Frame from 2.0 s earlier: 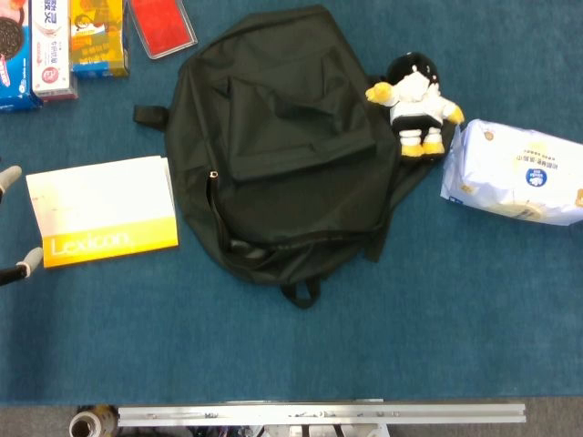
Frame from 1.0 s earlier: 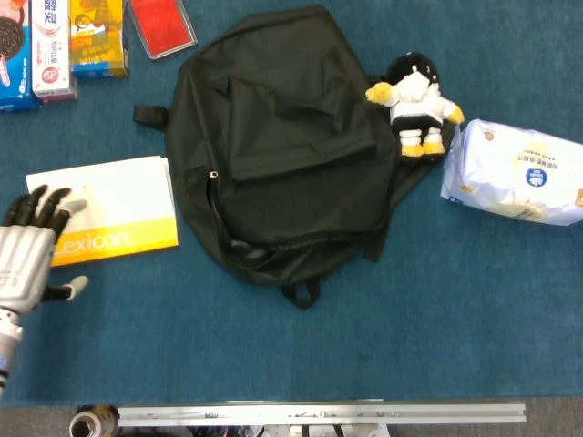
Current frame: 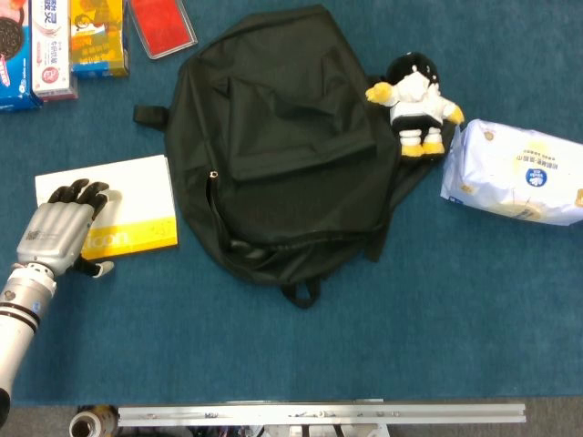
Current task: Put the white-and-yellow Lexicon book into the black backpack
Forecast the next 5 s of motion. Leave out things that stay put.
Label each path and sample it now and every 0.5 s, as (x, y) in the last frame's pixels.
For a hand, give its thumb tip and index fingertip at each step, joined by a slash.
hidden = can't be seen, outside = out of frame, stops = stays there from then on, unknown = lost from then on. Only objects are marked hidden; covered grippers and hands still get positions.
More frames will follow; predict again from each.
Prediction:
white-and-yellow Lexicon book: (106, 209) (106, 208) (104, 202) (100, 185) (94, 177) (82, 169) (72, 160) (66, 147) (93, 170) (98, 189) (91, 196)
left robot hand: (111, 264)/(118, 195) (108, 261)/(112, 193) (106, 249)/(111, 191) (99, 224)/(101, 197) (88, 210)/(85, 201) (67, 200)/(62, 194) (54, 189)/(50, 183) (42, 179)/(38, 172) (59, 205)/(56, 196) (65, 224)/(62, 215) (62, 232)/(59, 224)
right robot hand: outside outside outside outside outside outside outside (547, 212)/(540, 142) (457, 231)/(438, 163) (369, 250)/(343, 188) (315, 249)/(288, 193)

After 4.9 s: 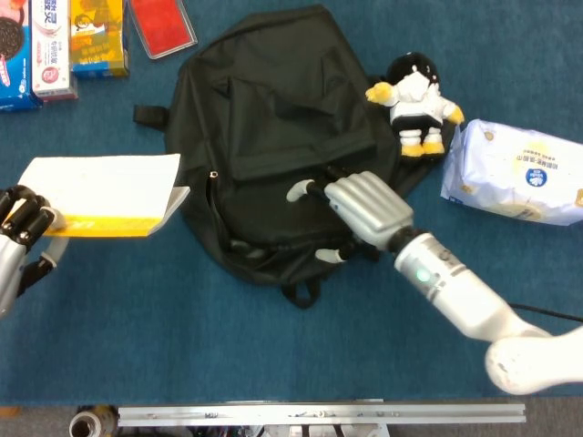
white-and-yellow Lexicon book: (93, 196) (86, 195) (87, 194) (94, 197) (131, 207) (168, 208) (209, 216) (239, 212) (266, 207) (269, 193) (252, 180)
black backpack: (282, 147) (282, 147) (282, 147) (284, 150) (280, 149) (275, 149) (268, 147) stops
left robot hand: (64, 232)/(60, 224) (57, 231)/(54, 223) (57, 229)/(54, 221) (60, 234)/(57, 225) (90, 242)/(89, 229) (132, 241)/(130, 229) (170, 244)/(170, 233) (205, 239)/(205, 228) (236, 233)/(236, 222) (232, 215)/(232, 204) (218, 205)/(218, 192)
right robot hand: (318, 254)/(289, 198) (305, 227)/(285, 173) (302, 184)/(289, 166) (298, 148)/(292, 137) (280, 110)/(279, 97) (274, 84)/(275, 75) (265, 76)/(269, 67) (263, 70)/(268, 62) (265, 65)/(271, 57) stops

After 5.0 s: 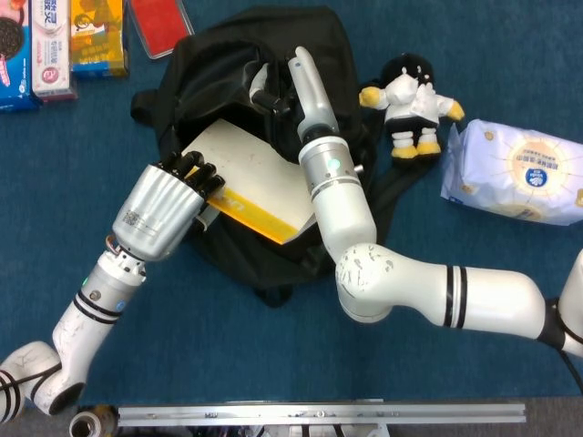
white-and-yellow Lexicon book: (252, 180) (246, 172) (264, 181) (258, 171) (250, 158) (246, 153) (254, 156) (257, 150) (263, 147) stops
left robot hand: (218, 205)/(218, 192) (214, 201)/(213, 188) (242, 209)/(243, 197) (236, 198)/(235, 185) (228, 191)/(227, 178) (229, 193)/(230, 179) (244, 197)/(248, 183) (250, 187)/(256, 174) (256, 180)/(262, 166) (257, 175)/(262, 161) (243, 180)/(249, 158)

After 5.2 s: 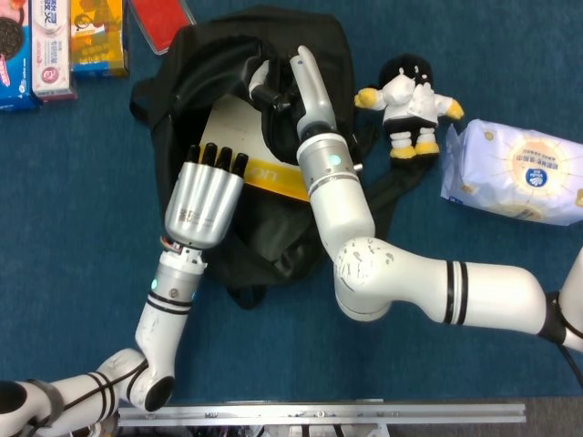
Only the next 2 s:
left robot hand: (235, 184)/(242, 158) (197, 220)/(206, 180) (139, 225)/(142, 180) (111, 218)/(110, 168) (100, 211)/(97, 160)
right robot hand: (268, 62)/(273, 56) (271, 68)/(275, 62) (265, 102)/(266, 86) (237, 185)/(228, 121) (271, 184)/(266, 83)

